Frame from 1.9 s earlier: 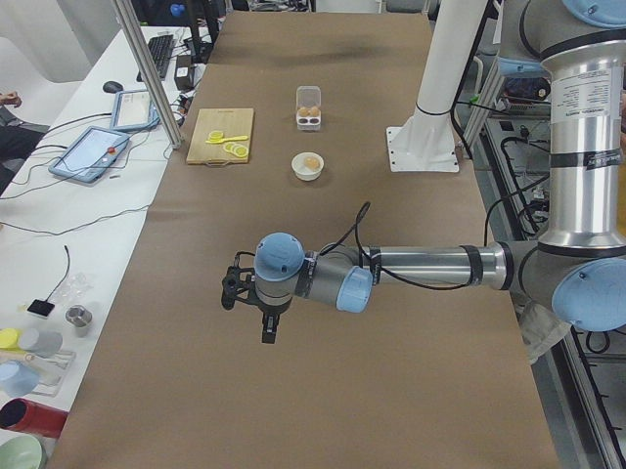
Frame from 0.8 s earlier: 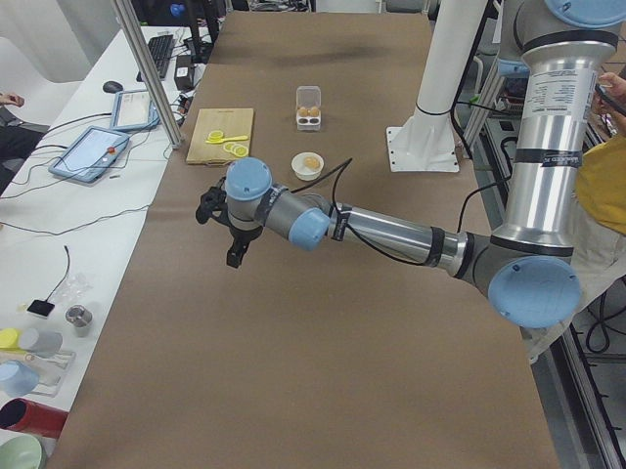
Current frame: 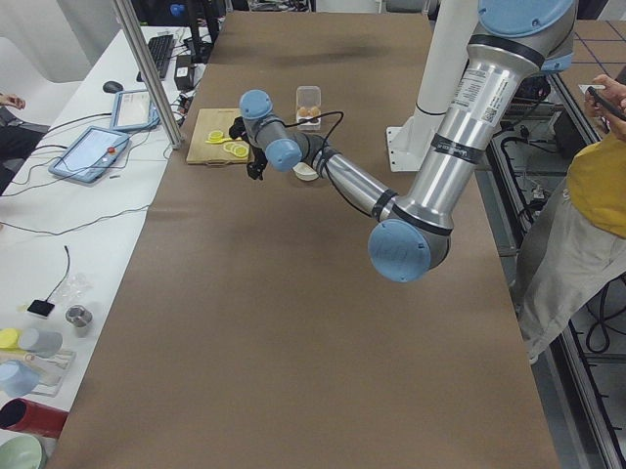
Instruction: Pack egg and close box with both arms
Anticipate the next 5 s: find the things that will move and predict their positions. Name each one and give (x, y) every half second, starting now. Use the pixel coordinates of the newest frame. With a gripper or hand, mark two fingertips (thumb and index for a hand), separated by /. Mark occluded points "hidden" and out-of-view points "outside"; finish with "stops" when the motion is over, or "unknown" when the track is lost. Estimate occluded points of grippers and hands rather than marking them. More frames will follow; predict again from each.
human hand on the right: (600, 92)/(593, 80) (599, 93)/(592, 84) (598, 94)/(591, 87) (598, 95)/(590, 91) (599, 98)/(591, 93) (600, 101)/(592, 96) (601, 101)/(593, 95) (602, 99)/(595, 91) (605, 101)/(600, 94) (608, 104)/(606, 96) (608, 104)/(606, 96)
robot's left gripper: (262, 178)/(279, 159) (283, 161)/(298, 147) (294, 158)/(307, 146) (295, 162)/(306, 150) (295, 164)/(307, 153) (299, 166)/(311, 155) (300, 168)/(312, 157) (301, 169)/(312, 158) (302, 170)/(313, 159) (302, 174)/(313, 164) (304, 172)/(311, 165)

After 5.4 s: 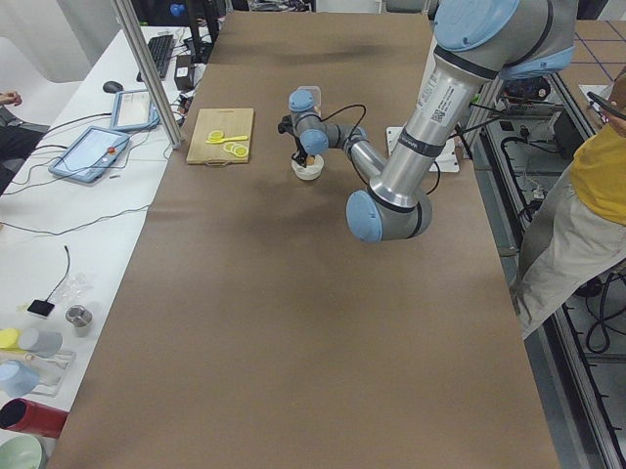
brown egg: (309, 160) (304, 139) (296, 117) (292, 105) (292, 104) (296, 106) (301, 109) (304, 113) (303, 116) stops
robot's left gripper: (305, 167)/(312, 160) (303, 150)/(311, 143) (291, 121)/(299, 114) (281, 107)/(289, 100) (286, 110)/(293, 104) (298, 114)/(305, 108) (303, 114)/(310, 108) (301, 117)/(308, 112) (301, 117)/(309, 111) (296, 114)/(310, 102) (276, 119)/(290, 105)

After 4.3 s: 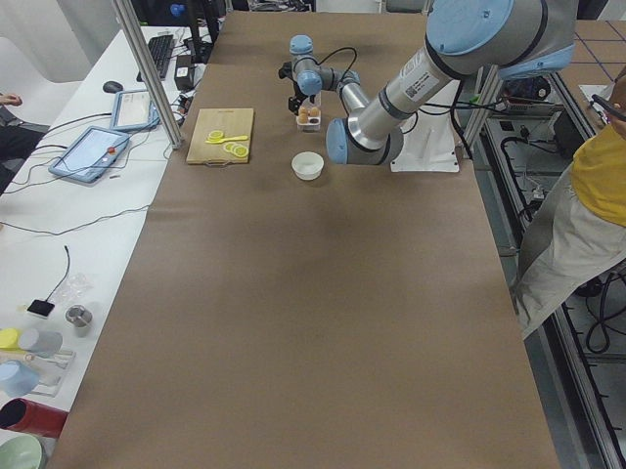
robot's left gripper: (297, 115)/(312, 104) (286, 114)/(300, 102) (259, 132)/(274, 115) (236, 163)/(248, 142) (222, 213)/(234, 187) (229, 259)/(237, 228) (238, 275)/(244, 242) (241, 282)/(245, 248) stops
robot's right gripper: (311, 7)/outside (310, 7)/outside (309, 8)/outside (308, 10)/(306, 1) (308, 12)/(305, 3) (307, 18)/(303, 9) (303, 31)/(299, 26) (302, 54)/(300, 52) (305, 68)/(305, 67) (302, 79)/(302, 79) (302, 87)/(302, 87)

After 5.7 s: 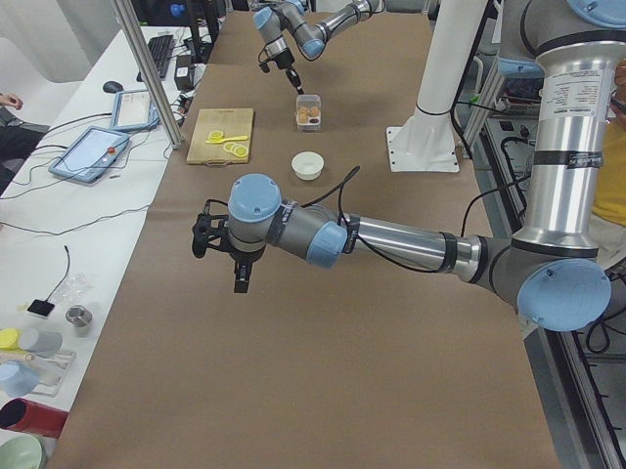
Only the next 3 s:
robot's left gripper: (240, 286)/(244, 251) (240, 286)/(244, 251) (240, 287)/(244, 252) (241, 289)/(244, 254) (243, 293)/(246, 258) (246, 298)/(249, 263) (252, 304)/(253, 269)
robot's right gripper: (299, 98)/(299, 98) (296, 102)/(296, 102) (285, 90)/(284, 87) (272, 55)/(273, 51) (277, 27)/(275, 18) (292, 7)/outside outside

